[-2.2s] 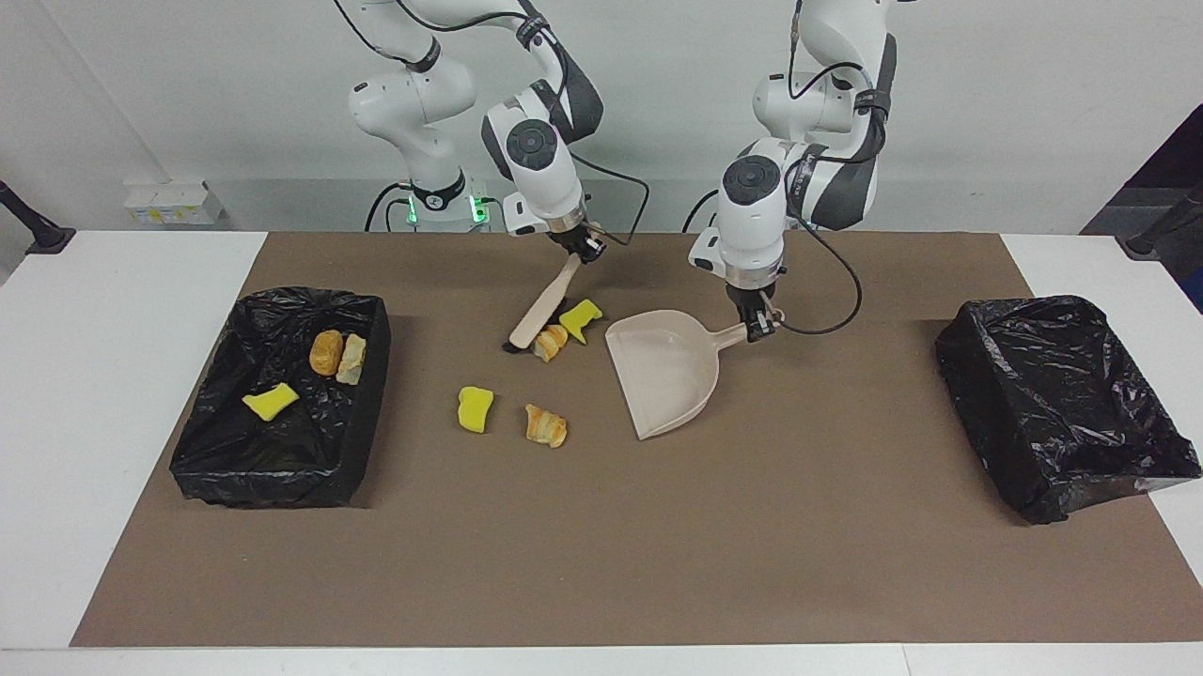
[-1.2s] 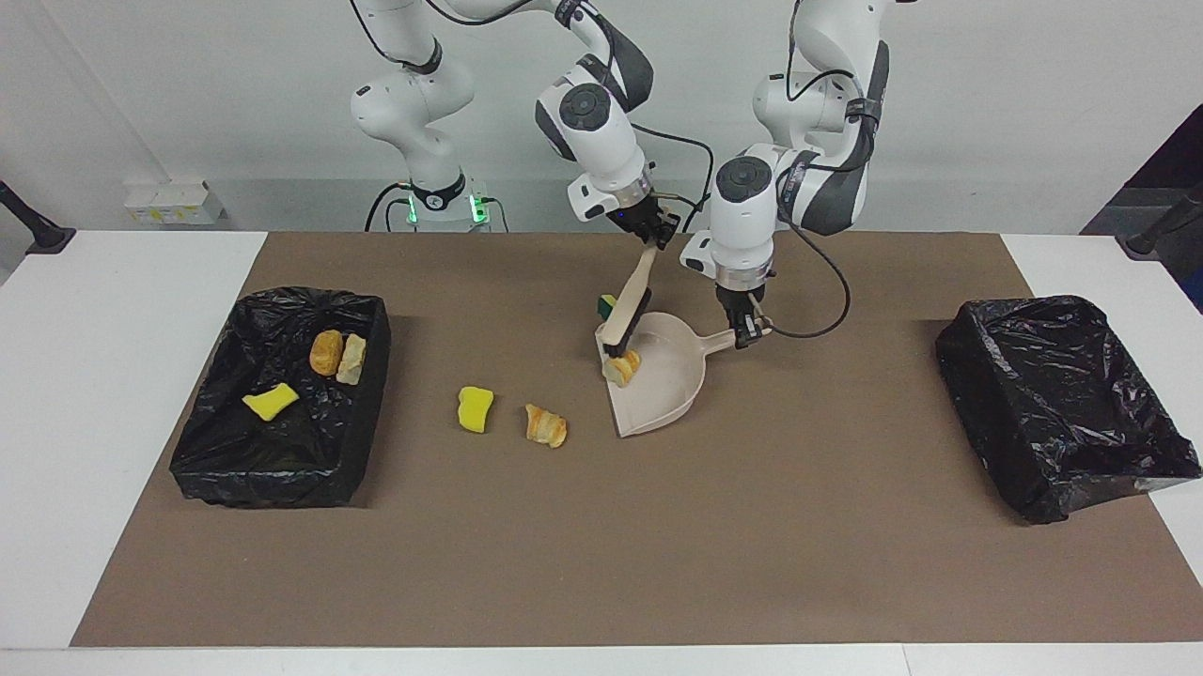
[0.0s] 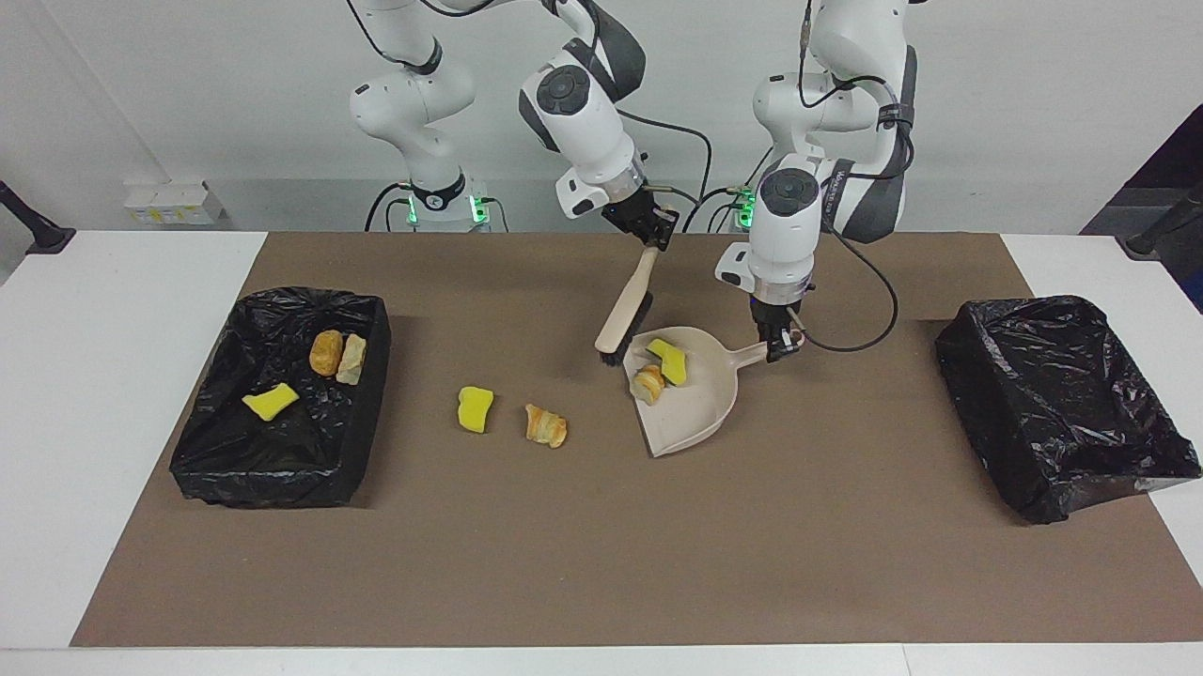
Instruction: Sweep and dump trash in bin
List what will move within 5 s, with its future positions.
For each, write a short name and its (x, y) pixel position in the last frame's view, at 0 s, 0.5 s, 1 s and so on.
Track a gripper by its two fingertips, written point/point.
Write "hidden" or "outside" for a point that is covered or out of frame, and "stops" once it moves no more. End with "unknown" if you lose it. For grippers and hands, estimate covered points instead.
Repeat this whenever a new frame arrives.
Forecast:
beige hand brush: (628, 304) (537, 349) (446, 394) (453, 391) (505, 387) (590, 364) (589, 345) (597, 320) (625, 283) (657, 263) (672, 272)
beige dustpan: (686, 385) (683, 401) (681, 416) (647, 403) (640, 402) (634, 405) (656, 413) (684, 418) (737, 423) (825, 421) (932, 394)
yellow and green sponge: (667, 359) (667, 377) (667, 395) (634, 385) (633, 383) (647, 377) (661, 382) (686, 385) (742, 387) (830, 383) (935, 355)
yellow and green sponge: (476, 407) (476, 407) (476, 407) (480, 407) (529, 401) (617, 390) (640, 395) (667, 398) (718, 400) (804, 396) (907, 369)
small pastry piece: (649, 383) (645, 398) (641, 412) (608, 400) (611, 401) (646, 407) (672, 423) (699, 434) (749, 441) (838, 437) (945, 409)
striped croissant piece: (545, 426) (545, 426) (545, 426) (545, 426) (561, 430) (628, 449) (647, 457) (670, 463) (721, 468) (815, 469) (925, 442)
robot's left gripper: (766, 347)/(773, 360) (773, 359)/(780, 373) (770, 378)/(778, 393) (730, 367)/(735, 382) (724, 365)/(730, 380) (712, 366)/(718, 380) (737, 381)/(742, 395) (769, 398)/(773, 413) (828, 413)/(832, 430) (922, 404)/(929, 421) (1042, 371)/(1052, 388)
robot's right gripper: (651, 245)/(664, 248) (563, 298)/(575, 301) (464, 333)/(477, 336) (460, 330)/(473, 332) (505, 331)/(518, 331) (590, 307)/(603, 305) (598, 291)/(611, 289) (584, 266)/(598, 265) (622, 224)/(635, 224) (653, 212)/(665, 212) (665, 230)/(677, 230)

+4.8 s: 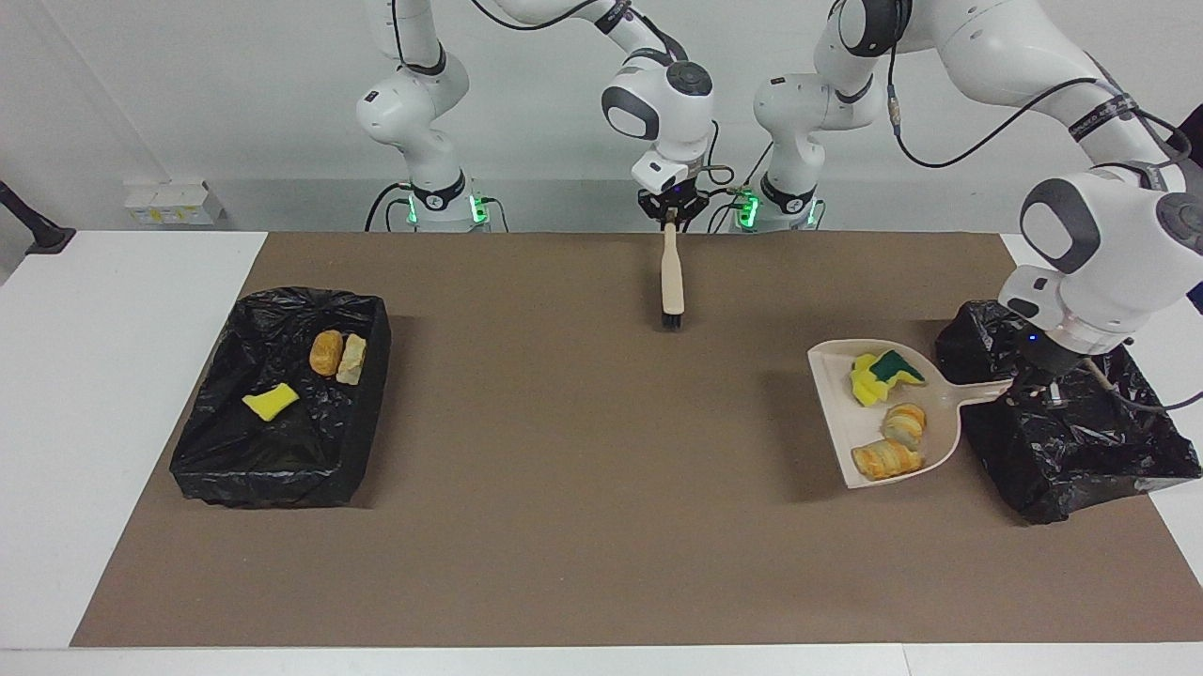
beige dustpan: (891, 409) (999, 369) (1068, 366) (1126, 364) (1149, 360) (1155, 353) (1081, 359) (923, 386) (809, 425) (724, 454) (690, 440)
yellow and green sponge: (895, 370) (1003, 331) (1058, 332) (1097, 335) (1079, 344) (1058, 347) hidden (1058, 347) stops
yellow and green sponge: (867, 383) (975, 344) (1032, 347) (1073, 352) (1044, 350) (1006, 338) stops
small pastry piece: (904, 424) (1013, 384) (1080, 380) (1121, 379) (1077, 378) (1043, 374) stops
striped croissant piece: (885, 458) (990, 414) (1060, 412) (1106, 415) (1089, 428) stops
robot's left gripper: (999, 384)/(1008, 401) (1112, 349)/(1121, 366) outside outside outside outside (1201, 285)/outside (1006, 310)/(1021, 325) (853, 337)/(872, 347) (732, 362)/(750, 365) (678, 350)/(697, 352)
robot's right gripper: (664, 229)/(676, 230) (667, 230)/(679, 231) (666, 234)/(678, 233) (653, 240)/(691, 240) (637, 234)/(684, 235) (556, 212)/(609, 215) (439, 207)/(497, 212) (381, 212)/(445, 221) (345, 224)/(411, 236) (338, 224)/(404, 236) (330, 225)/(396, 236)

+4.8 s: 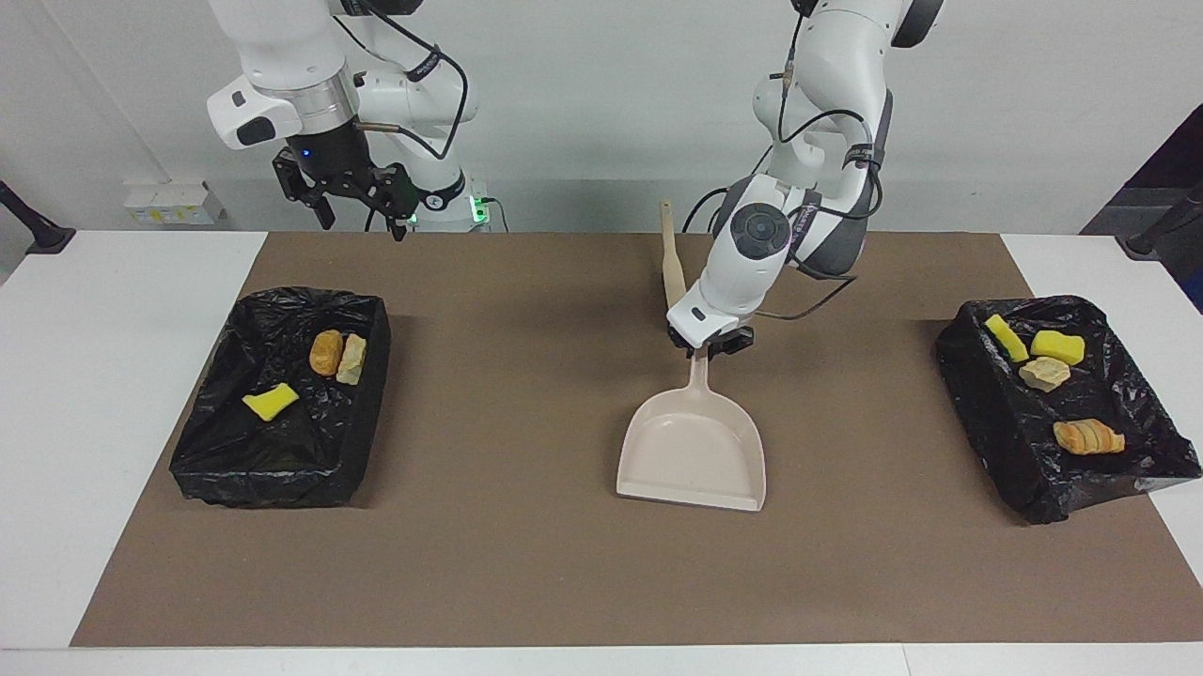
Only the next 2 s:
robot's left gripper: (689, 355)/(706, 357) (673, 347)/(716, 351) (776, 369)/(830, 366) (899, 337)/(963, 338) (925, 256)/(990, 256)

